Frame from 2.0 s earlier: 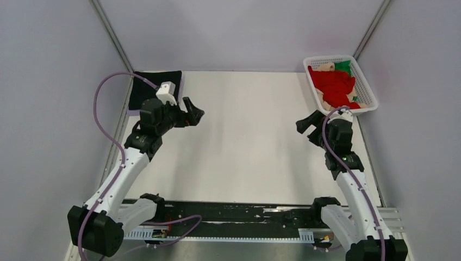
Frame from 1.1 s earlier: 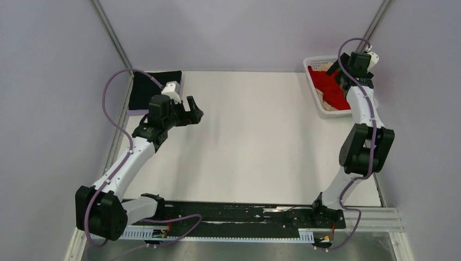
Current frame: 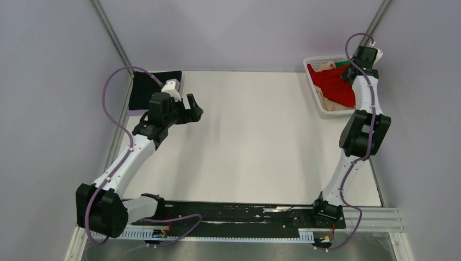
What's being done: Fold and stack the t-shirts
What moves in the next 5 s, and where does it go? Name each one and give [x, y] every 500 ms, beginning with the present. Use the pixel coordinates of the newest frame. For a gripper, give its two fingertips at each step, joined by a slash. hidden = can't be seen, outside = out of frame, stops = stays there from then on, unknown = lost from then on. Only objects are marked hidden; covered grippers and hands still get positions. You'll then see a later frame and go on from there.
red t-shirt: [334, 84] [348, 47] [337, 58] [335, 82] [335, 82] [333, 79] [330, 75] [328, 71] [334, 63] [343, 61] [238, 98]
beige t-shirt: [336, 89] [346, 78] [337, 85] [335, 94] [335, 94] [335, 94] [335, 94] [335, 94] [336, 89] stops
green t-shirt: [343, 78] [336, 94] [340, 95] hidden hidden hidden hidden hidden [346, 88] hidden [343, 79]
robot's left gripper: [184, 112]/[202, 110] [179, 113]/[198, 111] [178, 114]/[197, 111] [178, 117]/[196, 114] [178, 118]/[197, 115] [179, 119]/[198, 116] [181, 120]/[199, 118] [182, 120]/[200, 118] [179, 116]/[198, 113] [173, 117]/[192, 114] [166, 122]/[186, 117]
robot's right gripper: [348, 77]/[349, 78] [379, 13]/[380, 14] [365, 30]/[365, 30] [339, 59]/[360, 66] [330, 91]/[350, 83] [329, 97]/[346, 89] [344, 74]/[363, 70] [346, 79]/[349, 78] [377, 46]/[377, 46] outside [264, 48]/[265, 47]

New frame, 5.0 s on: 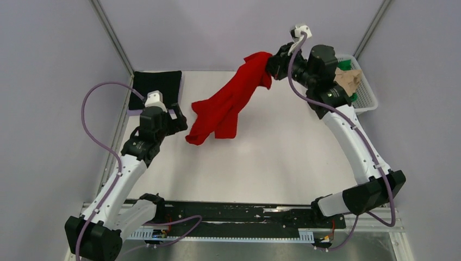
red t-shirt: [229, 101] [246, 130] [246, 130] [246, 130] [247, 129] [248, 129] [251, 129] [250, 112] [242, 109] [238, 129] [243, 150]
robot's left gripper: [165, 123]/[185, 118] [172, 131]/[191, 125] [188, 146]/[204, 140] [205, 135]/[209, 133] [206, 129]/[206, 129] [205, 128]/[205, 128] [205, 125]/[205, 125] [191, 88]/[191, 88] [132, 67]/[132, 67] [165, 65]/[167, 65] [178, 93]/[196, 87]
robot's right gripper: [264, 59]/[265, 59] [287, 126]/[308, 130] [297, 121]/[317, 130] [300, 125]/[316, 136] [304, 121]/[319, 130] [297, 131]/[310, 137] [299, 135]/[299, 135] [316, 96]/[316, 96] [350, 91]/[351, 91] [318, 115]/[319, 116] [312, 123]/[330, 136]

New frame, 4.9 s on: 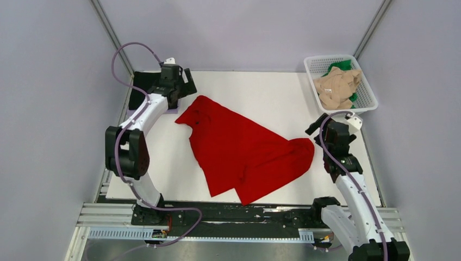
red t-shirt: [243, 150] [243, 150] [243, 150] [245, 149] [248, 147] [228, 146] [227, 146] [228, 146] [232, 146] [235, 134] [237, 137]
robot's left gripper: [176, 94]/[194, 88] [203, 145]/[222, 148] [203, 191]/[220, 196] [216, 188]/[216, 188] [188, 129]/[188, 129] [156, 128]/[156, 128] [159, 130]/[159, 130] [161, 133]/[161, 133] [161, 130]/[161, 130] [136, 72]/[136, 72] [66, 54]/[66, 54]
robot's right gripper: [312, 125]/[330, 139] [309, 126]/[326, 139] [310, 127]/[327, 141] [310, 130]/[327, 144] [312, 144]/[327, 160] [290, 152]/[304, 163] [265, 140]/[278, 144] [266, 140]/[269, 141] [277, 137]/[277, 137] [310, 81]/[311, 81] [369, 68]/[369, 68]

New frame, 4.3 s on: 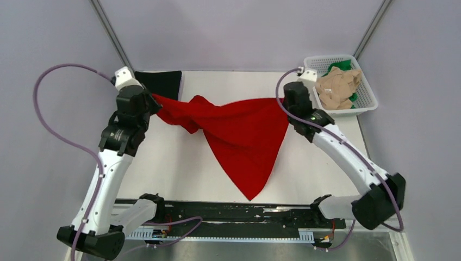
red t-shirt: [235, 133] [236, 136] [238, 139] [241, 141] [243, 149] [244, 152] [244, 151] [244, 151] [245, 160] [245, 167] [245, 167]
robot's left gripper: [153, 97]/[153, 97] [97, 53]/[97, 53] [68, 55]/[68, 55] [163, 63]/[163, 63] [188, 89]/[205, 87] [201, 98]/[217, 94] [213, 108]/[227, 101] [217, 106]/[231, 99] [209, 126]/[224, 119] [210, 129]/[226, 123] [213, 128]/[229, 122]
robot's right gripper: [290, 98]/[290, 99] [343, 70]/[343, 70] [376, 71]/[377, 71] [327, 82]/[328, 83] [298, 88]/[318, 95] [285, 101]/[304, 107] [276, 122]/[294, 128] [278, 126]/[296, 132] [280, 141]/[298, 149] stops

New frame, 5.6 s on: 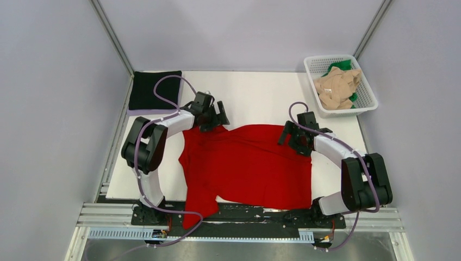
red t-shirt: [245, 167] [244, 164] [243, 162] [243, 161] [243, 157] [245, 139] [246, 135] [246, 135] [246, 135] [243, 135] [242, 132]
robot's left gripper: [213, 129]/[229, 123] [227, 113]/[241, 107] [237, 95]/[251, 91] [213, 119]/[230, 116] [199, 127]/[215, 121] [203, 105]/[217, 97] [195, 111]/[211, 105] [181, 146]/[195, 139] [189, 144]/[192, 142] [176, 145]/[176, 145] [169, 130]/[176, 127]
robot's right gripper: [279, 144]/[297, 152] [278, 141]/[296, 149] [278, 140]/[296, 148] [280, 137]/[299, 145] [279, 130]/[298, 138] [280, 108]/[297, 115] [280, 106]/[299, 112] [285, 136]/[304, 145] [287, 143]/[305, 154] [291, 141]/[307, 154] [294, 138]/[310, 151]

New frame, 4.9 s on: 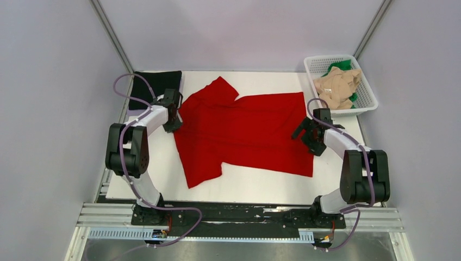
red t-shirt: [242, 132] [243, 131] [243, 131] [243, 133] [243, 135] [243, 135] [243, 134] [243, 132] [243, 127] [243, 123] [243, 121]
robot's left gripper: [171, 131]/[174, 130] [165, 137]/[184, 128] [183, 178]/[198, 174] [194, 182]/[196, 182] [197, 194]/[197, 194] [198, 202]/[198, 202] [202, 195]/[202, 195] [213, 168]/[213, 168] [207, 139]/[207, 139] [204, 117]/[204, 117] [197, 106]/[210, 103]
robot's right gripper: [294, 139]/[310, 151] [301, 130]/[318, 143] [307, 136]/[323, 152] [310, 138]/[324, 155] [314, 148]/[325, 167] [309, 167]/[317, 183] [309, 172]/[311, 175] [308, 163]/[308, 163] [307, 147]/[308, 147] [307, 136]/[307, 136] [306, 127]/[311, 133]

